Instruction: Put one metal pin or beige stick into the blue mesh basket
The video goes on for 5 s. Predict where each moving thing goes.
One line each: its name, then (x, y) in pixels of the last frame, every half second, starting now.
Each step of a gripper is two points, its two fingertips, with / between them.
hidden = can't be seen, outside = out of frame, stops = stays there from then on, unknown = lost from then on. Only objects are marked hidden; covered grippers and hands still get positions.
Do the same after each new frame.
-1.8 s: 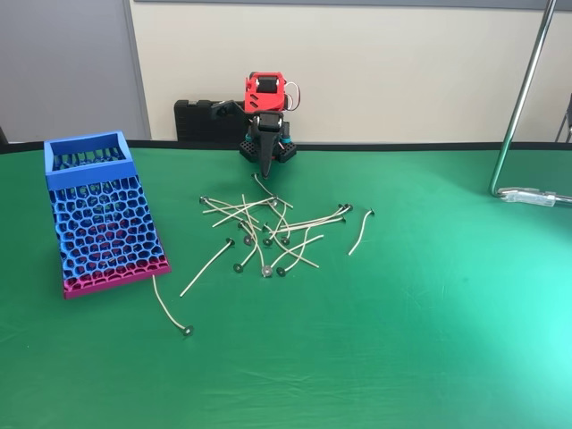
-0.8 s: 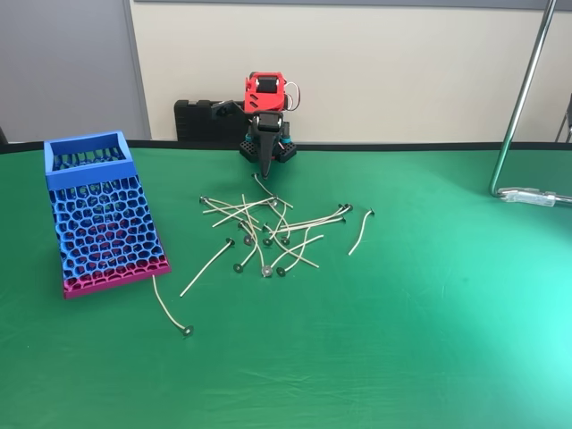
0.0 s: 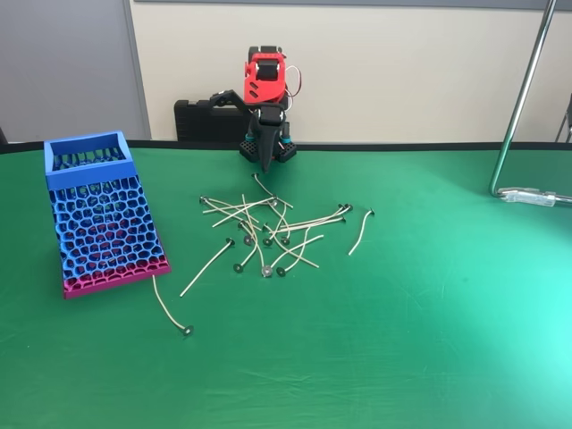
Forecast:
beige wick with metal base: (256, 247) (256, 247) (256, 247) (256, 247) (256, 247) (256, 247) (256, 247) (256, 247) (252, 205) (248, 163) (217, 116)
beige wick with metal base: (253, 241) (253, 241) (253, 241) (253, 241) (253, 241) (253, 241) (252, 241) (252, 241) (240, 257) (228, 272) (224, 286)
gripper: (265, 174)/(265, 174) (253, 175)/(253, 175) (244, 184)/(244, 184) (243, 202)/(243, 202) (241, 213)/(249, 217) (236, 214)/(244, 218) (238, 218)/(246, 223) (236, 222)/(244, 226) (236, 222)/(236, 222) (238, 193)/(238, 193) (201, 140)/(201, 140)

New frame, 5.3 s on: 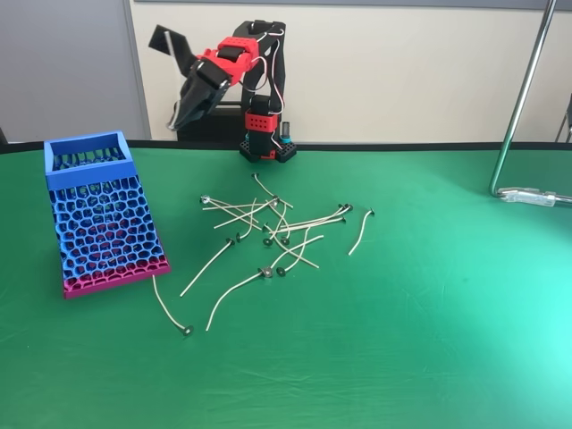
beige wick with metal base: (176, 83) (84, 45) (66, 77) (52, 114) (6, 270) (7, 278) stops
gripper: (167, 127)/(167, 126) (95, 93)/(95, 93) (95, 121)/(95, 121) (91, 126)/(80, 106) (89, 125)/(74, 97) (97, 102)/(97, 102) (194, 97)/(194, 97) (265, 119)/(265, 119) (265, 159)/(265, 159) (265, 180)/(265, 180) (266, 180)/(266, 180)

